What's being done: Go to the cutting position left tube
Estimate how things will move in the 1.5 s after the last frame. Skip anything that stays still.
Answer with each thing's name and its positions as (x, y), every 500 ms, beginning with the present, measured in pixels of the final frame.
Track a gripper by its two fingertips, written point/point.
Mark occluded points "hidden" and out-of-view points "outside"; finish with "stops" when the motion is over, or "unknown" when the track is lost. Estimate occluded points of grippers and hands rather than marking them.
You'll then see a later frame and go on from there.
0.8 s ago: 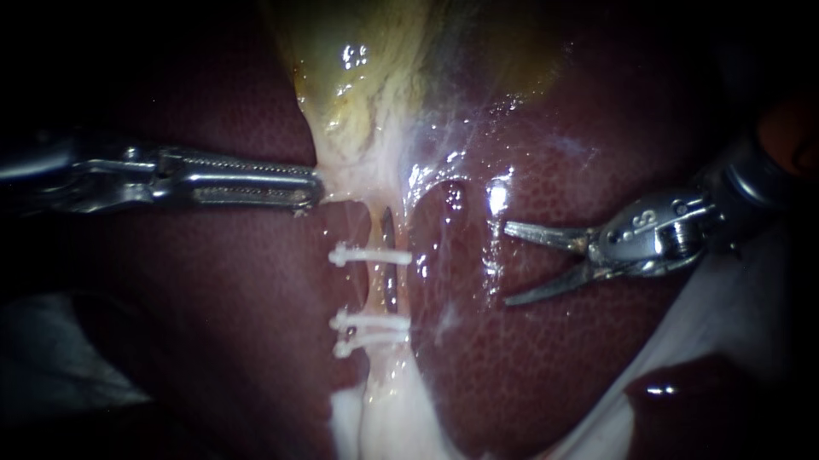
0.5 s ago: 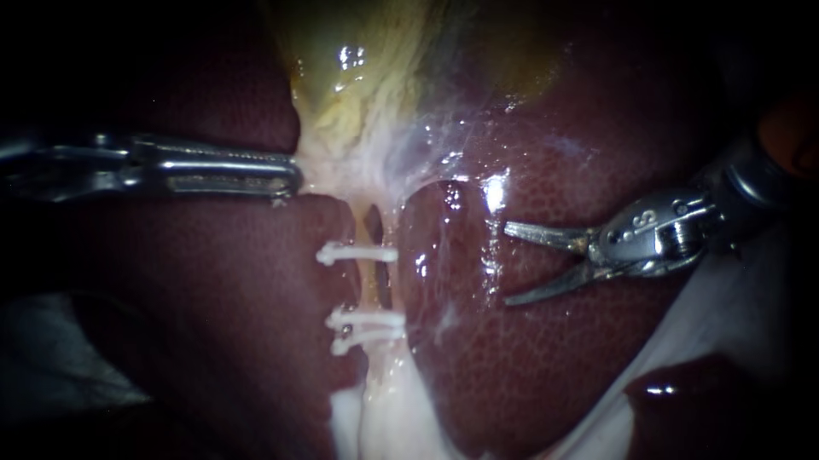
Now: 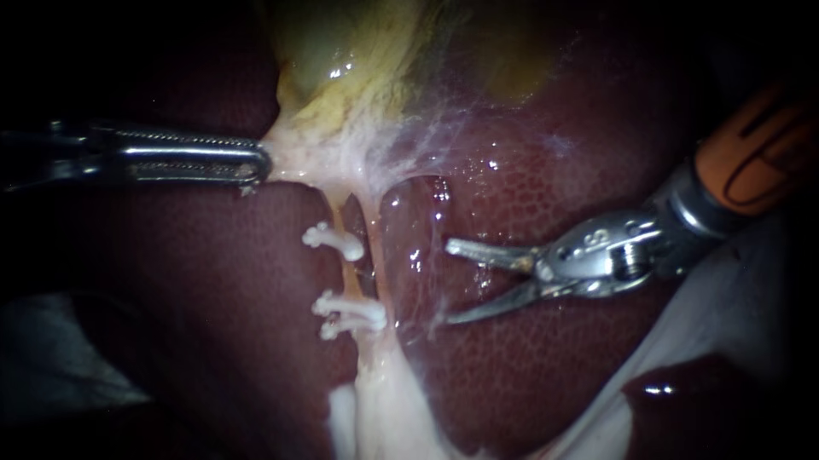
right gripper: (447, 245)/(447, 321) (367, 266)/(369, 333) (335, 267)/(340, 331) (302, 269)/(311, 329)

